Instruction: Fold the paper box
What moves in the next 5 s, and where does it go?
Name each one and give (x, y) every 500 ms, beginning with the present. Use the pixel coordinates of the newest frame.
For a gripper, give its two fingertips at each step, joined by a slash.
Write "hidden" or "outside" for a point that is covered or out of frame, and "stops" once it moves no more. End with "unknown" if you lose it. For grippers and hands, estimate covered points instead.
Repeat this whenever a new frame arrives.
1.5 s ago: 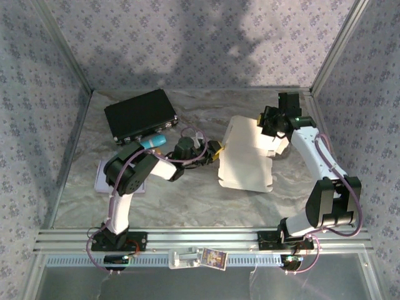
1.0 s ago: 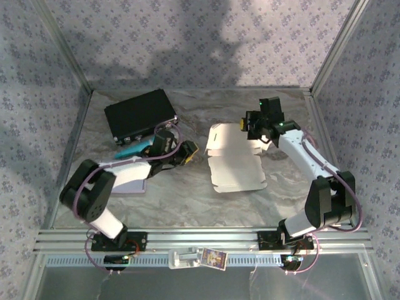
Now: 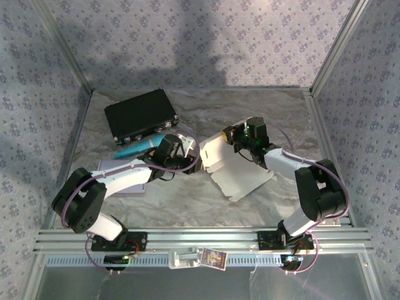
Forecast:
white paper box: (234, 159) (231, 156) (228, 153) stops
robot's right gripper: (222, 131)/(222, 132) (217, 128)/(217, 128) (215, 127)/(215, 127) (216, 129)/(216, 129) (219, 133)/(219, 134) (220, 136)/(220, 136) (220, 135)/(220, 135) stops

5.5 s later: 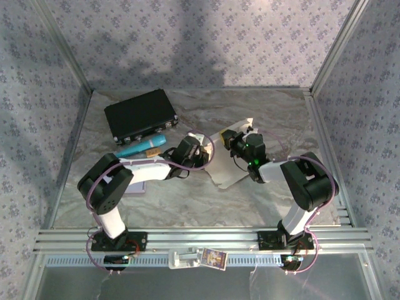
white paper box: (230, 153) (231, 154) (232, 154) (232, 153) (230, 151) (222, 147) (214, 145) (213, 153) (213, 157) (214, 159) (216, 159)
robot's left gripper: (202, 155)/(206, 156) (202, 154)/(206, 155) (204, 149)/(205, 149) (204, 146)/(207, 146) (205, 144)/(205, 144) (201, 143)/(201, 143) (184, 148)/(184, 148) (182, 157)/(182, 157) (183, 158)/(183, 158) (184, 157)/(184, 157) (186, 155)/(186, 155)
robot's right gripper: (221, 133)/(221, 133) (222, 133)/(222, 133) (224, 132)/(224, 132) (225, 131)/(225, 131) (225, 129)/(225, 130) (223, 130)/(224, 136) (246, 113)/(251, 125) (235, 124)/(245, 132) (225, 120)/(235, 125) (222, 128)/(231, 132) (235, 122)/(244, 128)

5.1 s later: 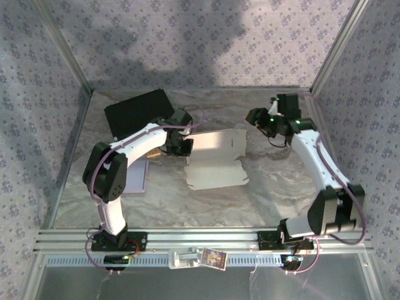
white paper box: (216, 159) (211, 157) (210, 158) (209, 159) (208, 159) (207, 160) (207, 159) (209, 159) (211, 161) stops
robot's right gripper: (247, 119)/(255, 126) (253, 147)/(260, 153) (244, 143)/(248, 145) (241, 144)/(244, 145) (238, 143)/(242, 145) (233, 144)/(237, 145) (227, 144)/(232, 145) (225, 146)/(230, 146) (230, 148)/(231, 148) stops

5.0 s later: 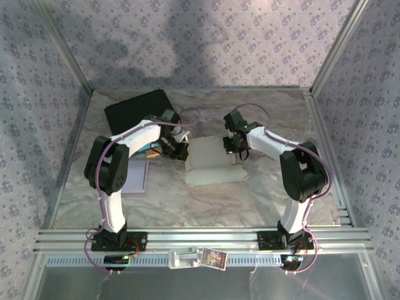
white paper box: (212, 160) (212, 161) (212, 162) (212, 163) (212, 164) (214, 166) (214, 165) (217, 164) (218, 165) stops
robot's left gripper: (186, 161)/(186, 161) (186, 160)/(186, 160) (188, 160)/(192, 160) (191, 158)/(193, 158) (188, 162)/(190, 161) (187, 163)/(191, 162) (186, 159)/(191, 159) (188, 157)/(194, 158) (193, 156)/(199, 156) (192, 156)/(197, 156) (192, 159)/(198, 160)
robot's right gripper: (231, 148)/(233, 148) (234, 149)/(234, 149) (236, 154)/(237, 154) (237, 154)/(237, 154) (239, 157)/(239, 157) (240, 158)/(240, 158) (240, 159)/(240, 159) (242, 158)/(242, 158) (243, 159)/(243, 159) (243, 160)/(243, 160) (246, 161)/(247, 161)

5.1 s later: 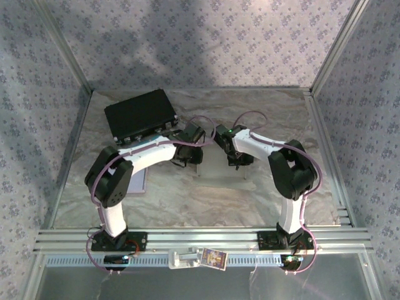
white paper box: (222, 164) (238, 156) (235, 159) (234, 160) (229, 158) (222, 156) (215, 154) stops
robot's left gripper: (192, 158)/(198, 159) (164, 145)/(170, 143) (192, 168)/(197, 167) (200, 159)/(204, 157) (182, 142)/(187, 140) (168, 146)/(173, 145) (160, 159)/(165, 159) (163, 165)/(168, 165) (177, 148)/(181, 148) (180, 143)/(185, 145) (183, 144)/(187, 145)
robot's right gripper: (247, 162)/(247, 162) (260, 172)/(260, 172) (243, 180)/(245, 183) (242, 145)/(251, 154) (211, 146)/(223, 146) (217, 138)/(217, 138) (224, 127)/(224, 127) (221, 117)/(224, 126) (247, 116)/(255, 117) (244, 134)/(251, 130) (237, 131)/(242, 127)

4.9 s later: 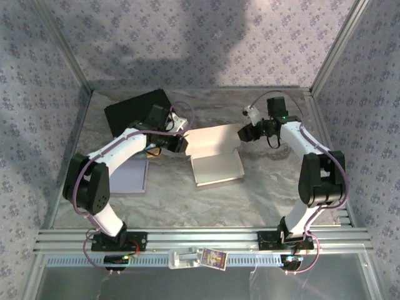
white paper box: (215, 154) (216, 154) (216, 154) (216, 154) (215, 151) (213, 144) (211, 137) (210, 134) (210, 141) (212, 146) (213, 148)
robot's left gripper: (182, 145)/(186, 147) (188, 145)/(190, 146) (187, 145)/(190, 146) (189, 146)/(190, 146) (188, 141)/(188, 141) (188, 135)/(188, 135) (189, 125)/(189, 125) (188, 131)/(188, 131) (190, 136)/(190, 136) (192, 138)/(193, 138) (193, 140)/(193, 140)
robot's right gripper: (238, 134)/(243, 130) (236, 132)/(240, 130) (237, 135)/(240, 132) (238, 136)/(241, 134) (237, 135)/(237, 135) (234, 129)/(234, 129) (233, 126)/(233, 126) (232, 134)/(232, 134) (230, 140)/(234, 141) (230, 138)/(238, 143) (245, 130)/(252, 142)

